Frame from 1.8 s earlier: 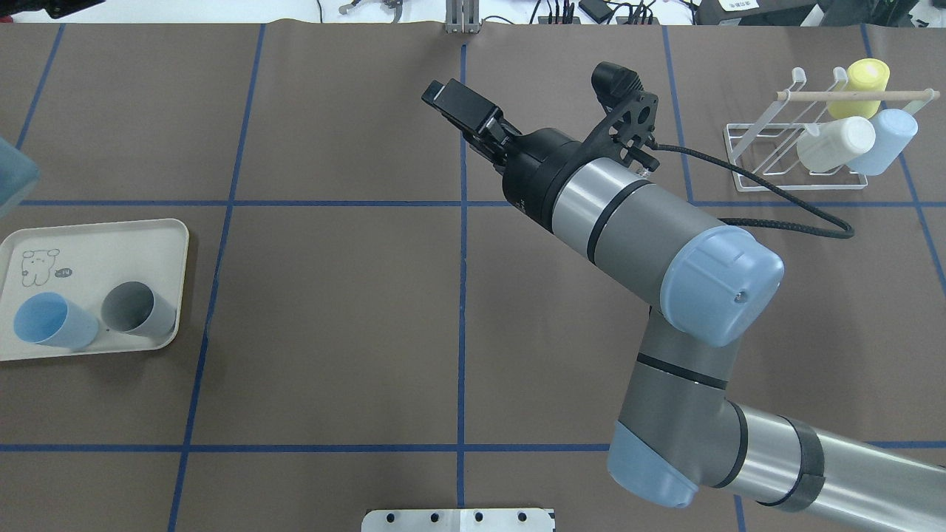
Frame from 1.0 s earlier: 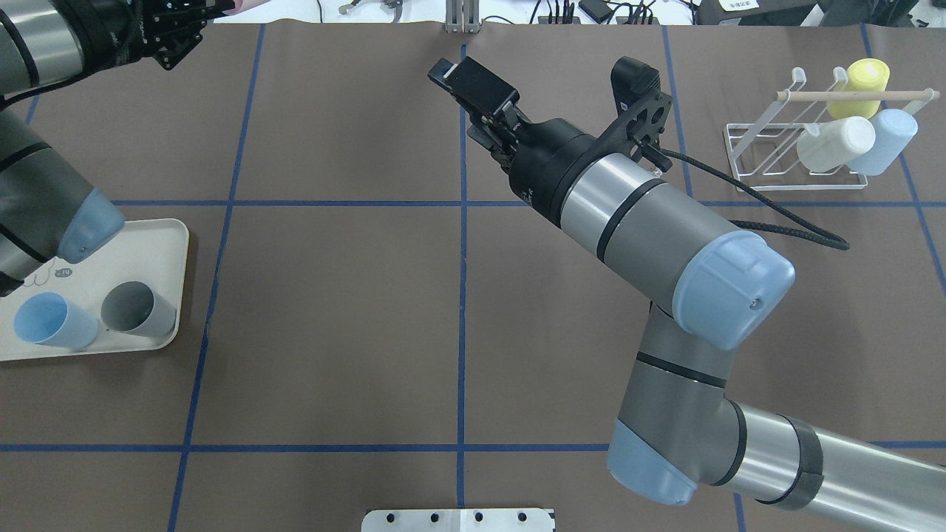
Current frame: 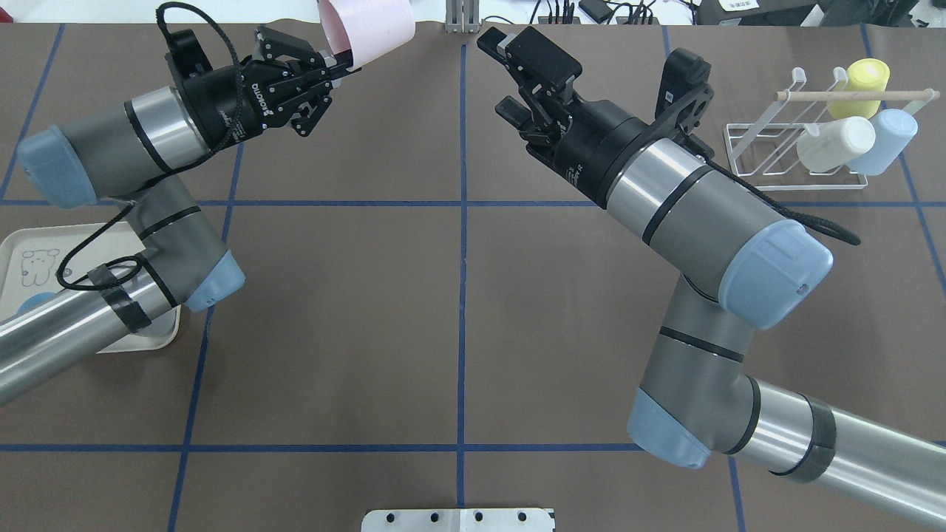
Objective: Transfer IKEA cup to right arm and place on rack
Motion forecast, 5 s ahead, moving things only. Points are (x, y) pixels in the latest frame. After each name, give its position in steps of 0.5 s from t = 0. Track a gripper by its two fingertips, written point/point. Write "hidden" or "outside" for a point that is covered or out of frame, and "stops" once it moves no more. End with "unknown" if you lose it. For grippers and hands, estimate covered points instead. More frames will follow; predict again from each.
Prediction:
pink cup: (368, 25) (399, 29) (436, 40) (457, 53) (474, 64) (477, 66) (488, 75) (493, 82) (495, 86) (495, 86) (501, 76)
robot's left gripper: (359, 61)/(359, 59) (393, 66)/(392, 64) (431, 82)/(431, 80) (454, 91)/(453, 89) (473, 103)/(472, 101) (475, 105)/(475, 103) (482, 113)/(481, 111) (488, 121)/(488, 119) (492, 125)/(491, 122) (496, 126)/(496, 124) (501, 148)/(486, 101)
robot's right gripper: (484, 39)/(500, 100) (488, 41)/(503, 102) (487, 42)/(500, 103) (488, 40)/(499, 103) (489, 38)/(499, 102) (495, 33)/(506, 97) (503, 21)/(512, 86) (502, 21)/(511, 86) (500, 22)/(509, 84) (498, 28)/(505, 76) (503, 17)/(509, 64)

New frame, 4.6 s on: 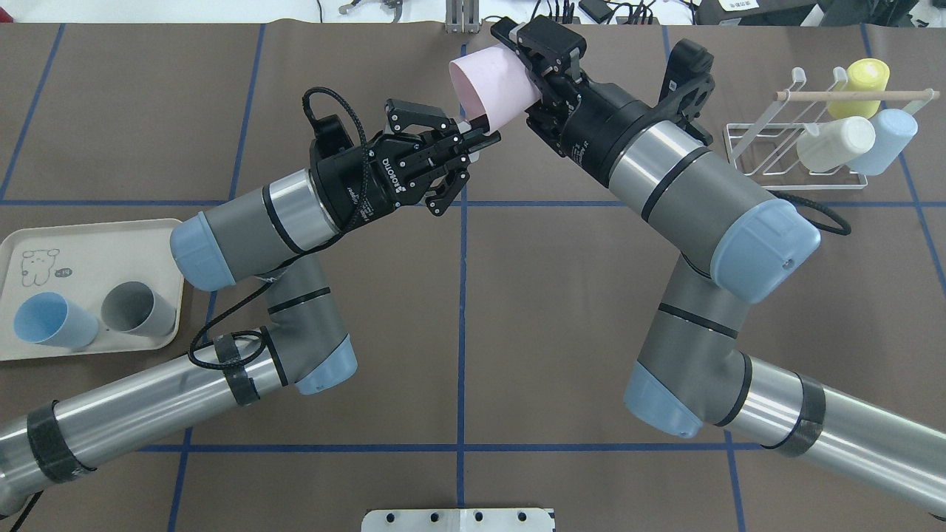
pink cup: (495, 86) (509, 70) (575, 27) hidden hidden hidden (845, 11) (843, 26) (841, 42) (845, 47) (842, 52)
robot's left gripper: (497, 127)/(496, 124) (500, 154)/(482, 97) (492, 154)/(469, 84) (487, 141)/(474, 79) (479, 132)/(478, 78) (476, 133)/(479, 81) (475, 133)/(480, 82) (472, 137)/(476, 87) (470, 139)/(474, 89) (466, 145)/(471, 96) (465, 147)/(470, 99)
robot's right gripper: (498, 28)/(505, 74) (505, 13)/(511, 60) outside/(558, 19) outside outside outside outside outside (832, 10)/(874, 18) (836, 13)/(879, 19) (835, 21)/(877, 25)

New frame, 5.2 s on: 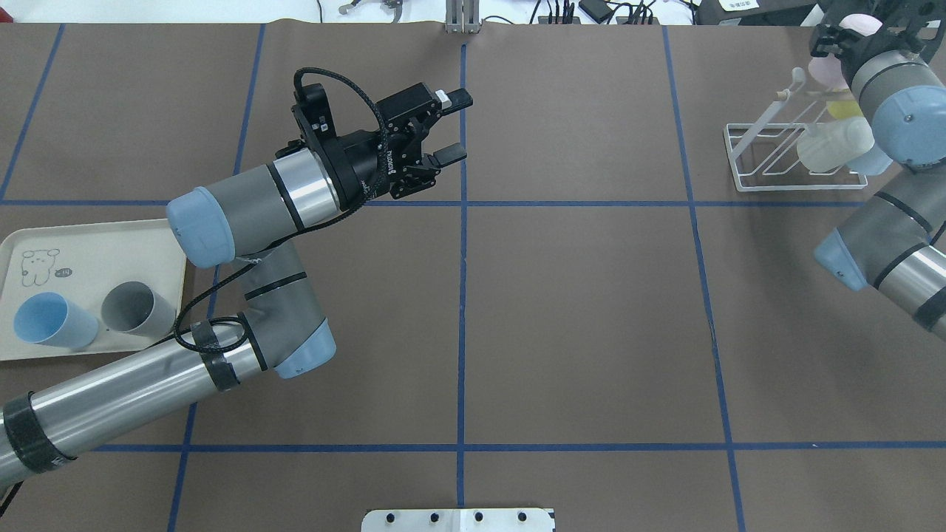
pink cup: (840, 55) (834, 61) (838, 66) (842, 71) (830, 84) (825, 89) (825, 89) (825, 89) hidden hidden (825, 89)
robot's left gripper: (465, 147)/(470, 99) (465, 147)/(470, 99) (466, 148)/(471, 99) (467, 147)/(472, 99) (467, 148)/(472, 99) (458, 131)/(465, 81) (420, 99)/(435, 48) (282, 84)/(320, 48) (176, 128)/(224, 118) (61, 175)/(114, 188) outside/(45, 259)
robot's right gripper: (829, 25)/(872, 29) (821, 34)/(863, 38) (827, 43)/(869, 47) (832, 48)/(874, 52) (828, 49)/(886, 54) (825, 35)/(885, 41) outside outside outside/(829, 1) (631, 24)/(682, 58) (553, 57)/(604, 93)

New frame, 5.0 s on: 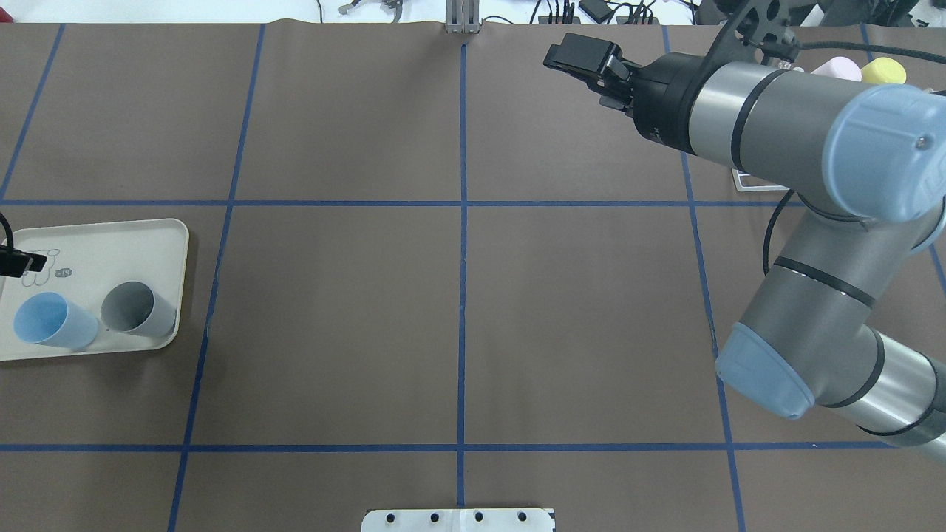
light blue cup: (55, 321) (55, 321) (55, 321) (55, 321) (55, 321) (55, 321) (54, 320) (48, 314) (11, 246) (36, 133) (129, 78)
robot's left gripper: outside/(44, 261) outside/(37, 274) outside/(37, 279) outside/(33, 288) (6, 283)/(43, 307) (20, 295)/(48, 314) (33, 304)/(40, 310) (30, 303)/(31, 304) outside outside/(1, 129) (86, 52)/(88, 52)
robot's right gripper: (552, 57)/(603, 93) (541, 61)/(592, 97) (540, 61)/(591, 97) (539, 62)/(589, 97) (540, 63)/(590, 98) (540, 63)/(589, 98) (538, 61)/(587, 96) (536, 58)/(585, 94) stops

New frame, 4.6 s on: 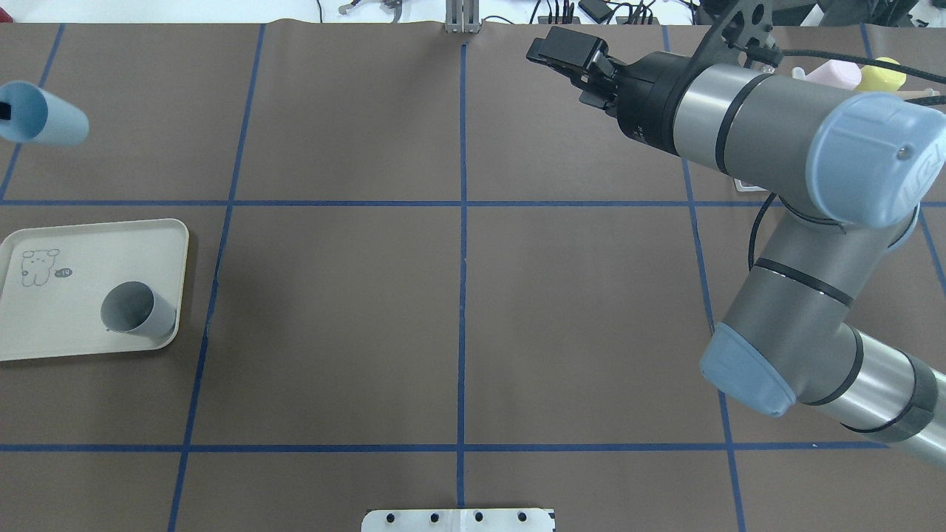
light blue cup: (40, 115) (146, 72) (252, 28) (309, 0) (349, 0) (385, 9) (405, 26) (418, 40) (428, 53) (439, 66) (443, 70)
robot's left gripper: (9, 112)/(11, 112) (108, 49)/(109, 48) (247, 44)/(248, 42) (284, 11)/(284, 9) (344, 18)/(343, 15) (386, 36)/(385, 33) (407, 65)/(405, 63) (413, 74)/(411, 72) (426, 92)/(425, 90) (437, 106)/(436, 104) (441, 109)/(440, 106)
robot's right gripper: (534, 52)/(582, 92) (534, 51)/(581, 92) (519, 40)/(556, 90) (464, 30)/(496, 90) (455, 22)/(479, 89) (443, 21)/(466, 89) (437, 18)/(461, 86) stops

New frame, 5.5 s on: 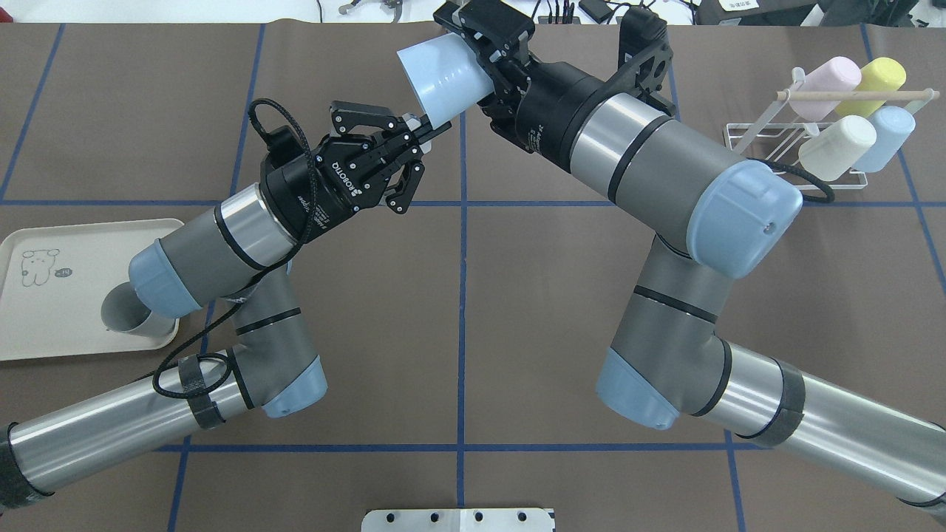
light blue cup: (446, 77) (450, 76) (467, 55) (543, 28) (658, 13) (749, 17) (795, 27) (810, 39) (806, 57) (807, 67) (804, 69)
robot's left gripper: (447, 117)/(445, 114) (455, 133)/(440, 102) (452, 145)/(413, 74) (437, 118)/(407, 52) (445, 108)/(437, 46) (450, 104)/(453, 41) (441, 118)/(446, 58) stops
robot's right gripper: (442, 14)/(463, 80) (444, 21)/(460, 71) outside/(475, 50) outside/(545, 16) outside outside outside outside/(861, 4) (799, 30)/(842, 38) (799, 47)/(841, 55) (791, 47)/(835, 55)

